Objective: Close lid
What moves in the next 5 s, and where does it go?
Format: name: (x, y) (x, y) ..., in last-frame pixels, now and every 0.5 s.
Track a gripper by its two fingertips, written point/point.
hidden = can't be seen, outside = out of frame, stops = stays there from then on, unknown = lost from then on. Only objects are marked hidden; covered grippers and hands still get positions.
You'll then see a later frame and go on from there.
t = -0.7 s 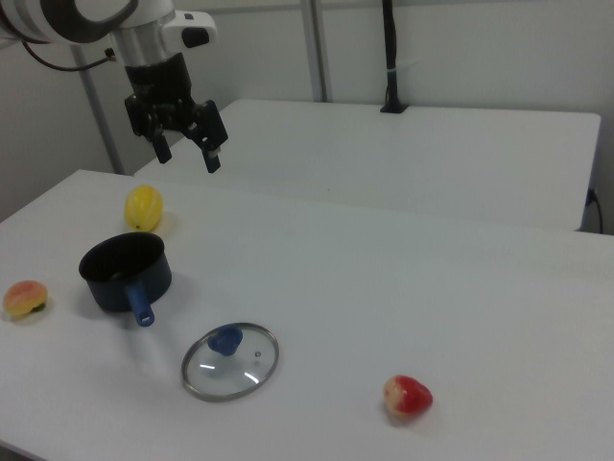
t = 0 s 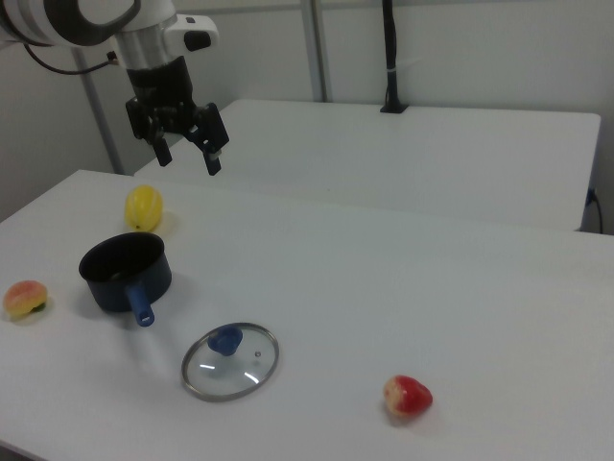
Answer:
glass lid with blue knob: (230, 361) (230, 361) (230, 361) (230, 361) (230, 361) (230, 361) (232, 358) (234, 354) (210, 326) (168, 281) (126, 236)
gripper: (214, 172)/(169, 165) (215, 188)/(170, 179) (232, 228)/(189, 218) (245, 280)/(204, 271) (250, 325)/(209, 316) (250, 347)/(209, 340) (245, 352)/(217, 346) (244, 352)/(218, 346) (235, 309)/(208, 304) (194, 234)/(169, 227) (129, 216)/(107, 209)

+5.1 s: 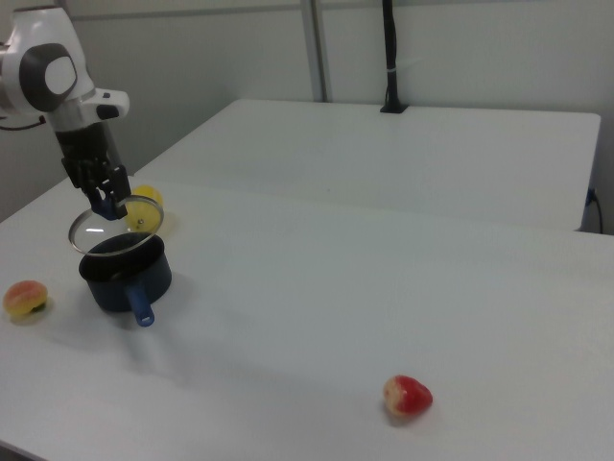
glass lid with blue knob: (116, 226) (118, 242) (119, 252) stops
gripper: (121, 217)/(101, 210) (120, 242)/(101, 237) (122, 244)/(104, 238) (121, 245)/(103, 239) (122, 246)/(104, 241) (123, 246)/(106, 242) (123, 246)/(104, 242) (128, 226)/(101, 218) (127, 183)/(102, 175) (132, 167)/(103, 161) (159, 178)/(119, 167)

